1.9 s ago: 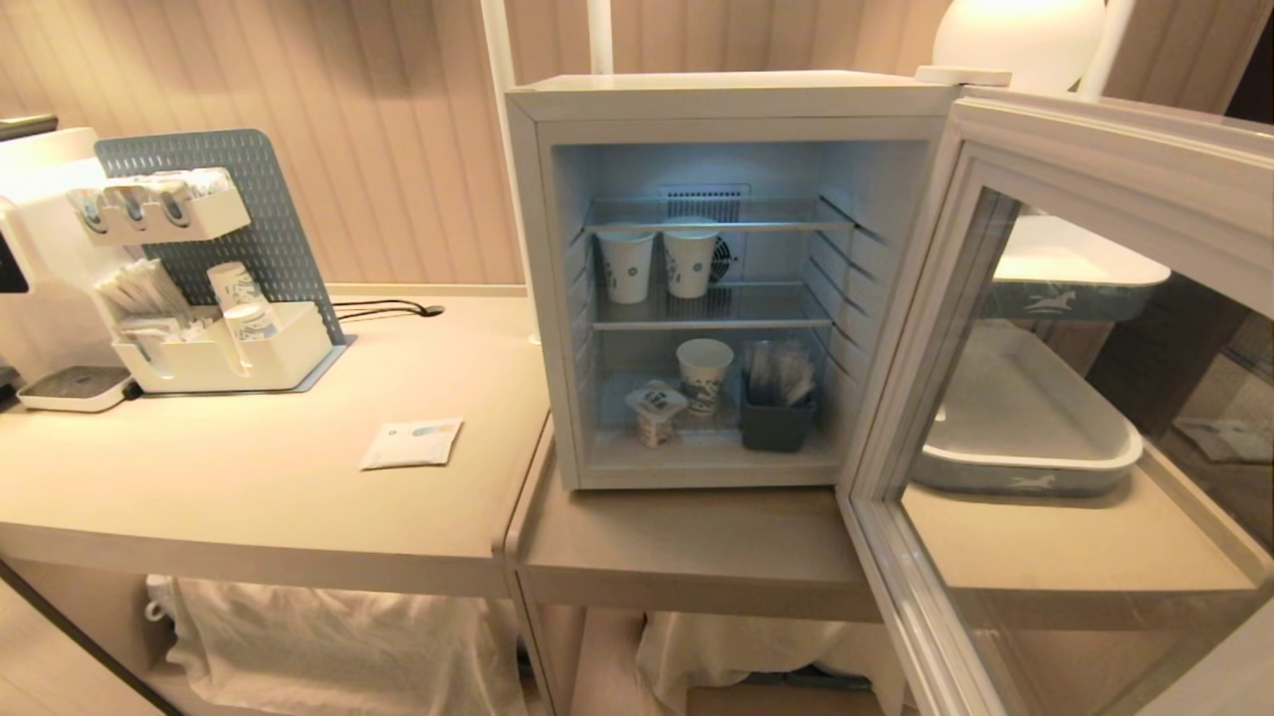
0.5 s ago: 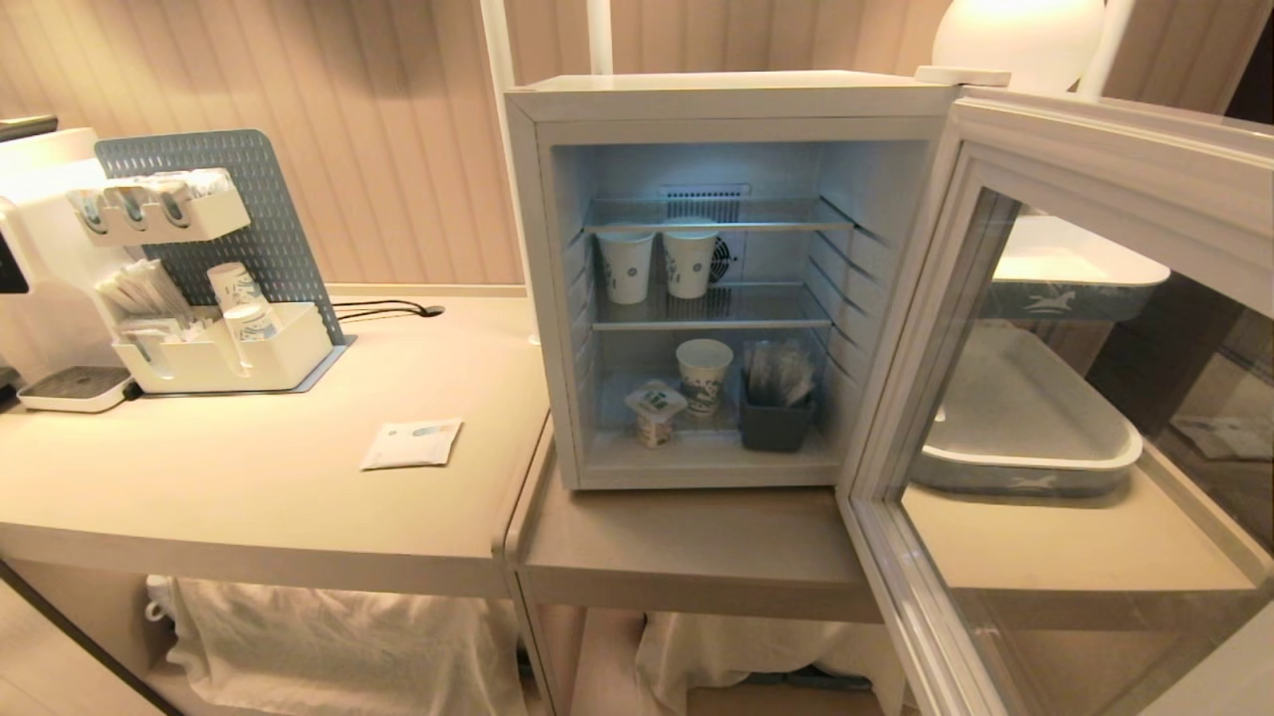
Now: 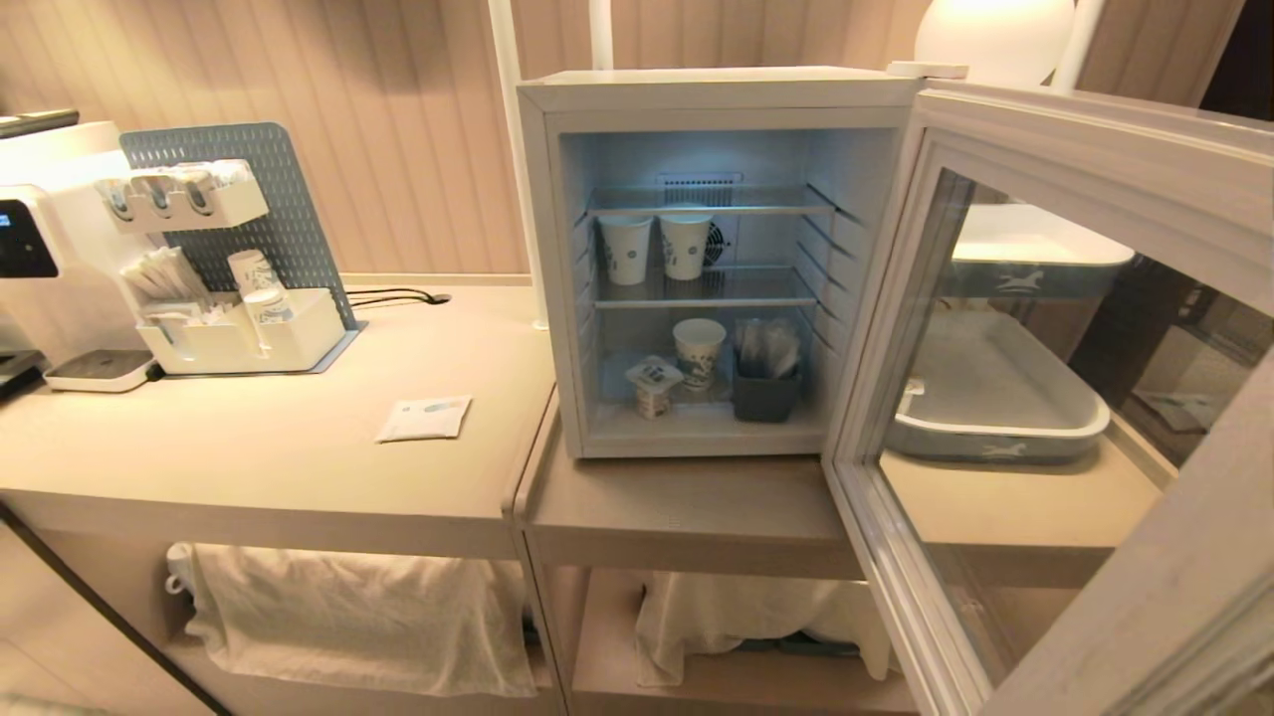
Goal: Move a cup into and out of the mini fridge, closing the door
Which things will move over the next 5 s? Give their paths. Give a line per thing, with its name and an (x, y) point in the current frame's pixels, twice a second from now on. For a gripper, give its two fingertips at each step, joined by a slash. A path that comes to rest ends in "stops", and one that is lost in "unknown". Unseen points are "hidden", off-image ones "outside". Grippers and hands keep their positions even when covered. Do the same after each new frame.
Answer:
small white yogurt cup: (653, 388) (652, 362) (669, 360) (733, 360) (795, 359) (819, 357) (836, 377) (857, 409) (872, 432) stops
mini fridge door with glass window: (1049, 398) (1009, 370) (1038, 368) (1119, 366) (1166, 360) (1181, 357) (1193, 380) (1210, 415) (1222, 442) stops
robot's right gripper: outside outside outside outside outside outside outside outside outside outside (1135, 553)/(1138, 553)

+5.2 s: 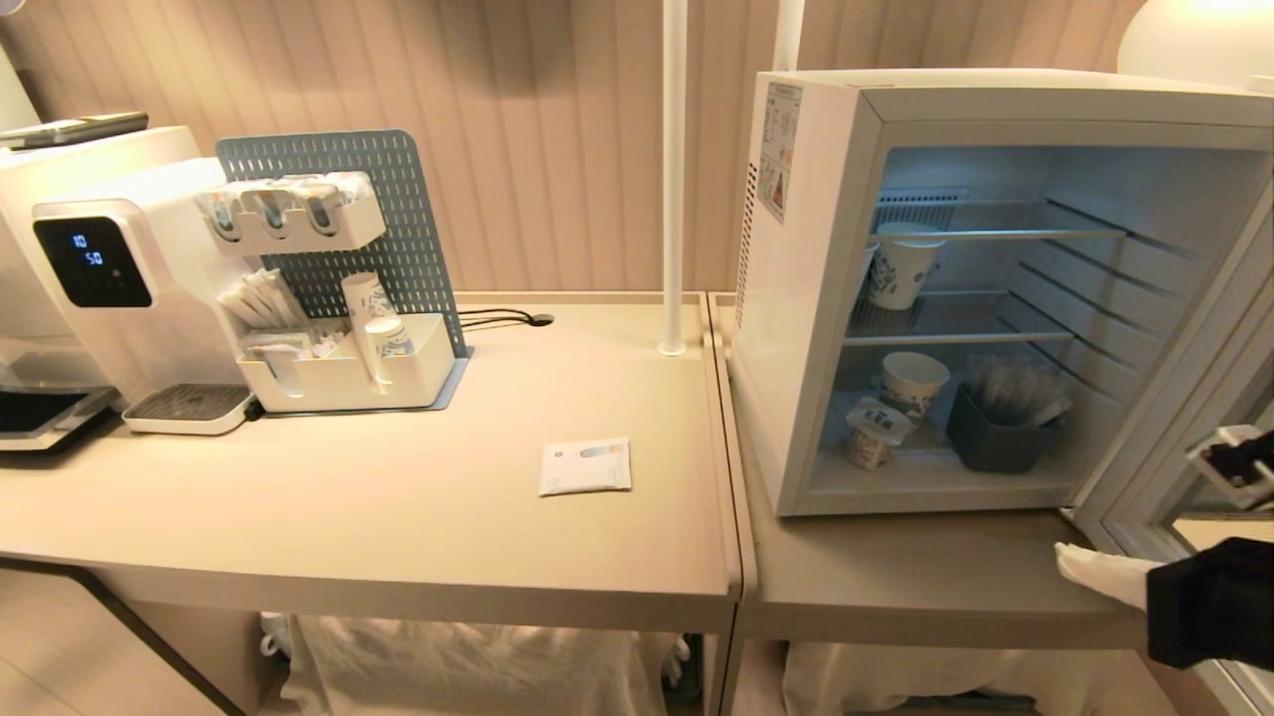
small white yogurt cup: (872, 432) (872, 432) (872, 432) (872, 432) (873, 431) (882, 429) (891, 427) (927, 435) (993, 455) (1064, 468) (1115, 326)
robot's right gripper: (1053, 550)/(1055, 550) (930, 498)/(933, 498) (868, 458)/(910, 456) (846, 447)/(915, 443) (839, 425)/(914, 423) (832, 423)/(903, 421) (859, 424)/(887, 424) (886, 428)/(916, 429) (938, 454)/(977, 453) (995, 469)/(1041, 467) (1076, 466)/(1129, 467)

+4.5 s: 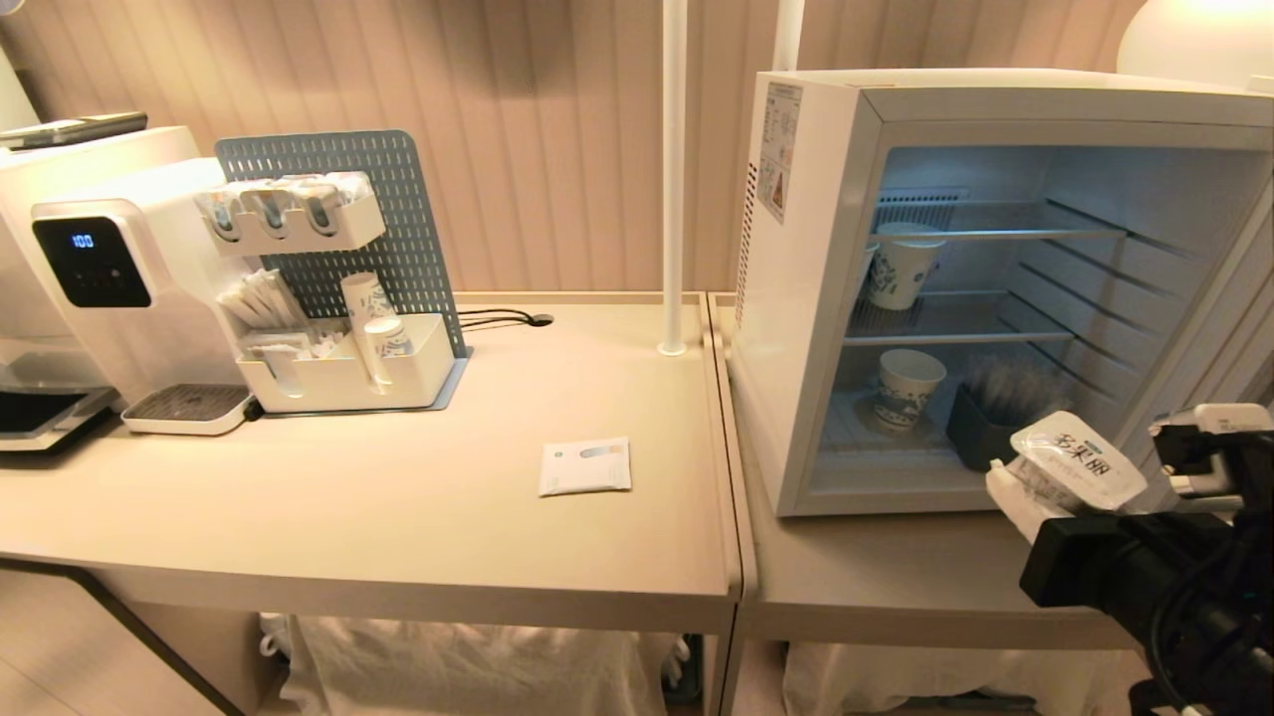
small white yogurt cup: (1061, 477) (1112, 336) (1163, 194) (1210, 62) hidden hidden (981, 24) stops
robot's right gripper: (991, 469)/(1035, 467) (1072, 470)/(1125, 471) (1092, 327)/(1150, 331) (1155, 49)/(1219, 59) outside (956, 25)/(1004, 24) (933, 51)/(982, 50) (909, 56)/(1009, 53) (927, 64)/(1051, 63) (976, 74)/(1117, 76) (1189, 111)/(1203, 111)

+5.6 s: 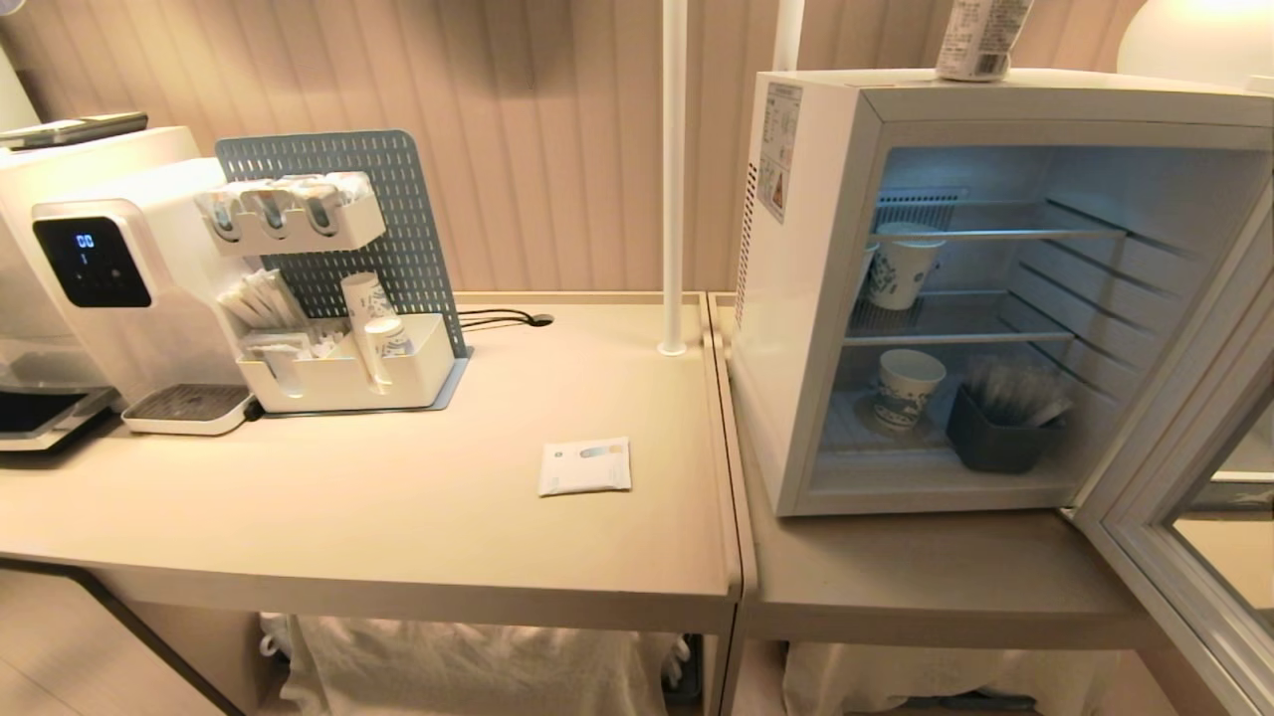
small white yogurt cup: (981, 32) (981, 32) (981, 32) (981, 32) (981, 32) (981, 32) (969, 33) (938, 34) (902, 34) (901, 34) (890, 36)
mini fridge door with glass window: (1222, 442) (1222, 442) (1222, 442) (1222, 442) (1222, 442) (1222, 442) (1219, 435) (1209, 415) (1194, 390) stops

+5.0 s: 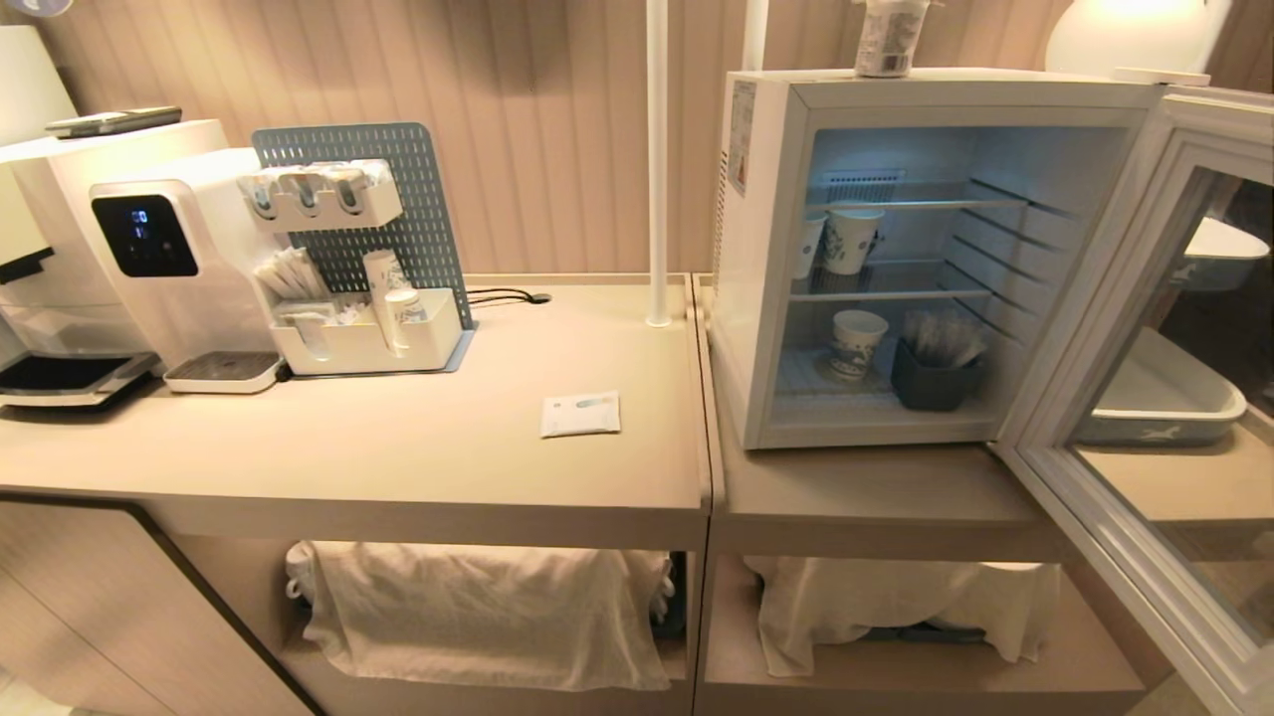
small white yogurt cup: (890, 36) (789, 37) (688, 39) (597, 40) stops
mini fridge door with glass window: (1188, 390) (1128, 392) (1068, 394) (1005, 396) (1002, 396) (1005, 396) (866, 396) (774, 357) (690, 312) (693, 292) (693, 292)
robot's right gripper: outside outside outside outside outside (1220, 531)/(1220, 531) (1025, 478)/(1024, 478) (851, 276)/(852, 278) (712, 243)/(715, 244) (706, 261)/(709, 261) (940, 212)/(944, 212)

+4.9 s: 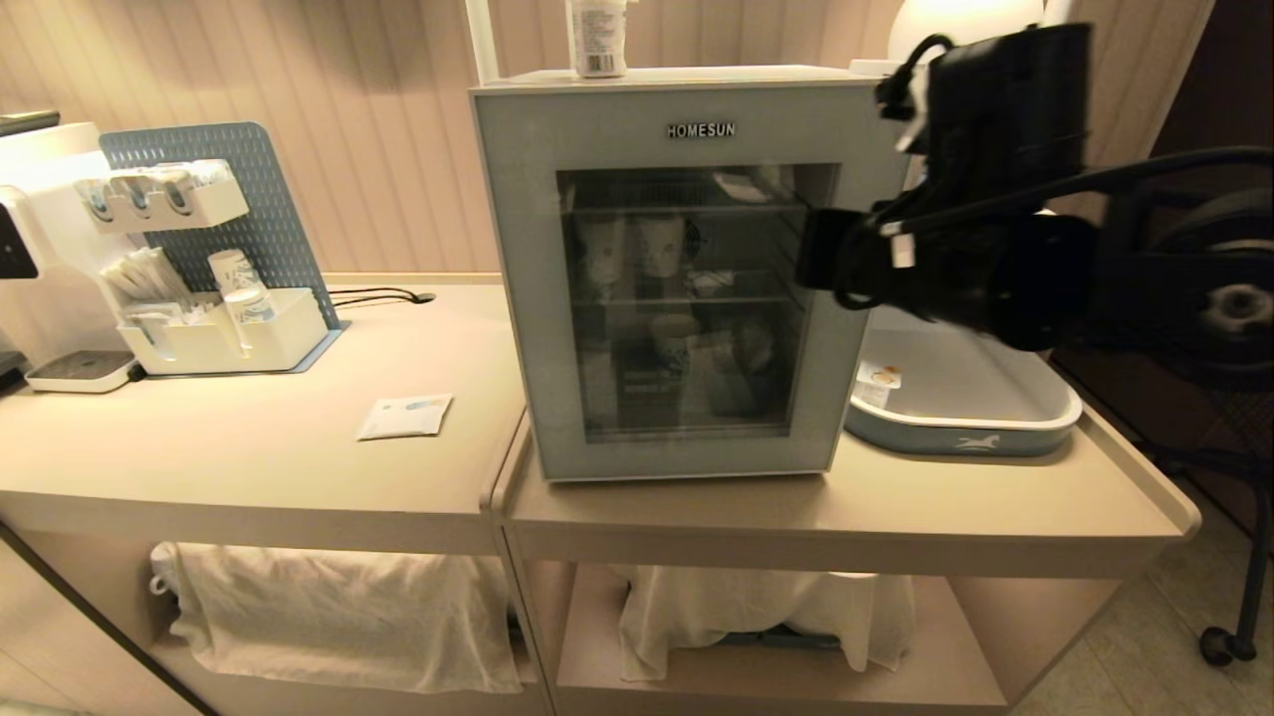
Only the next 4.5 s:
robot's right gripper: (825, 235)/(828, 235) outside outside outside outside stops

